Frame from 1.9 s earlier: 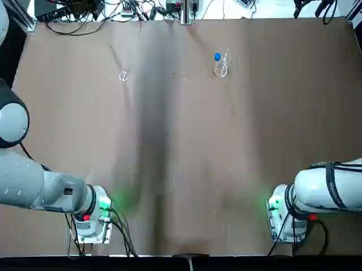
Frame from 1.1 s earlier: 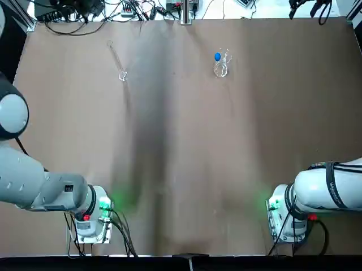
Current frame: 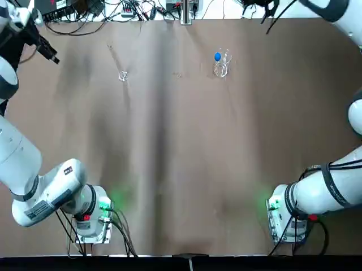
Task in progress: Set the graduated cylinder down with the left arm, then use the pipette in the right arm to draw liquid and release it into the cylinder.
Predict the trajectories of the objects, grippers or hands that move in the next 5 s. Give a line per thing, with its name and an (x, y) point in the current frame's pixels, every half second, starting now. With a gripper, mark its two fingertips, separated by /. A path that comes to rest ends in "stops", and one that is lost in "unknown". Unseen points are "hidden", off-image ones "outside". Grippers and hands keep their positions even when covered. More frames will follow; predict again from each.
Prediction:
left black gripper: (55, 53)/(58, 63) (73, 47)/(73, 61) (89, 54)/(88, 69) (102, 59)/(100, 73) (114, 63)/(111, 78) (122, 61)/(120, 76) (124, 63)/(123, 76) (125, 68)/(124, 78) (125, 69)/(124, 77) (125, 69)/(124, 76) (127, 67)/(126, 74)
right black gripper: (243, 15)/(262, 23) (226, 35)/(242, 43) (220, 41)/(234, 49) (216, 47)/(228, 54) (213, 52)/(223, 59) (214, 54)/(222, 59) (214, 55)/(221, 59) stops

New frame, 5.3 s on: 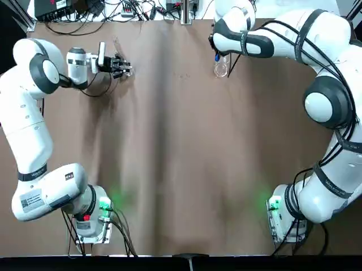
clear glass graduated cylinder: (122, 56) (141, 57) (160, 57) (172, 58) (177, 59) (182, 60) (182, 61) (182, 63) stops
left black gripper: (130, 64)/(130, 71) (148, 64)/(147, 71) (165, 64)/(165, 71) (176, 65)/(176, 72) (181, 67)/(181, 74) (185, 69)/(185, 75) (184, 70)/(185, 77) (184, 71)/(184, 78) (183, 71)/(184, 79) (182, 70)/(183, 80) (181, 67)/(182, 82)
right black gripper: (215, 57)/(219, 59) (215, 57)/(219, 59) (215, 57)/(219, 59) (216, 57)/(219, 59) (216, 57)/(219, 59) (216, 57)/(220, 59) (217, 57)/(221, 58) (218, 57)/(222, 58) (219, 56)/(224, 57) (221, 55)/(226, 56) (223, 53)/(228, 54)

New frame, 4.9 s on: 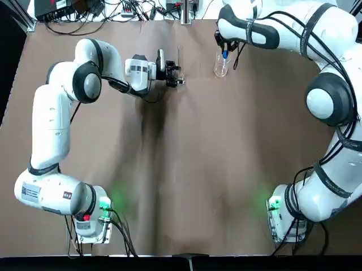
glass pipette with blue bulb: (223, 61) (224, 60) (224, 54) (224, 50) (225, 45) (226, 39) (226, 34) (226, 29) (221, 25) (216, 22) (211, 21)
left black gripper: (181, 68)/(183, 82) (174, 64)/(176, 79) (162, 53)/(164, 67) (153, 47)/(154, 59) (144, 42)/(145, 50) (134, 36)/(136, 41) (114, 32)/(124, 32) (97, 31)/(113, 28) (81, 32)/(100, 29) (67, 33)/(89, 30) (74, 30)/(95, 29)
right black gripper: (222, 54)/(228, 55) (223, 52)/(228, 53) (224, 45)/(229, 46) (223, 41)/(228, 42) (224, 35)/(229, 36) (226, 28)/(231, 30) (226, 24)/(231, 25) (227, 17)/(232, 19) (224, 12)/(228, 15) (220, 8)/(224, 12) (215, 7)/(219, 11)

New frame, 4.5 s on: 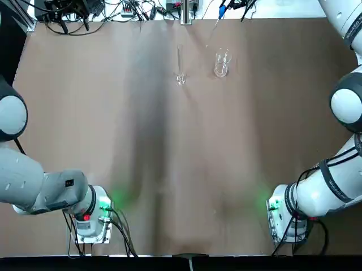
glass pipette with blue bulb: (217, 22) (211, 21) (206, 20) (202, 18) (197, 16) (192, 17) (191, 19) (192, 22) (189, 23) (189, 24) (189, 27)
left black gripper: (67, 33)/(88, 30) (73, 31)/(95, 29) (79, 28)/(101, 27) (84, 26)/(105, 26) (85, 25)/(106, 25) (87, 24)/(108, 24) stops
right black gripper: (220, 8)/(224, 12) (215, 7)/(219, 11) (211, 6)/(215, 10) (207, 3)/(211, 7) (202, 1)/(206, 5) (198, 2)/(202, 6) (196, 4)/(200, 7) (196, 6)/(201, 10) (194, 8)/(198, 12) (193, 9)/(198, 13) (193, 12)/(198, 16)

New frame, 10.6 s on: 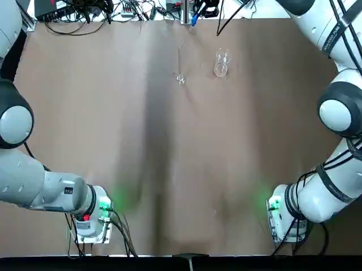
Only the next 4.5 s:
glass pipette with blue bulb: (188, 31) (188, 30) (188, 26) (189, 22) (197, 22) (212, 24) (227, 26) (227, 34) (225, 42) (224, 50)
right black gripper: (193, 16)/(197, 19) (192, 15)/(196, 18) (193, 11)/(197, 14) (193, 7)/(197, 10) (201, 7)/(205, 10) (215, 10)/(219, 13) (229, 14)/(233, 15) (229, 22)/(233, 24) (226, 32)/(230, 33) (224, 41)/(228, 43)

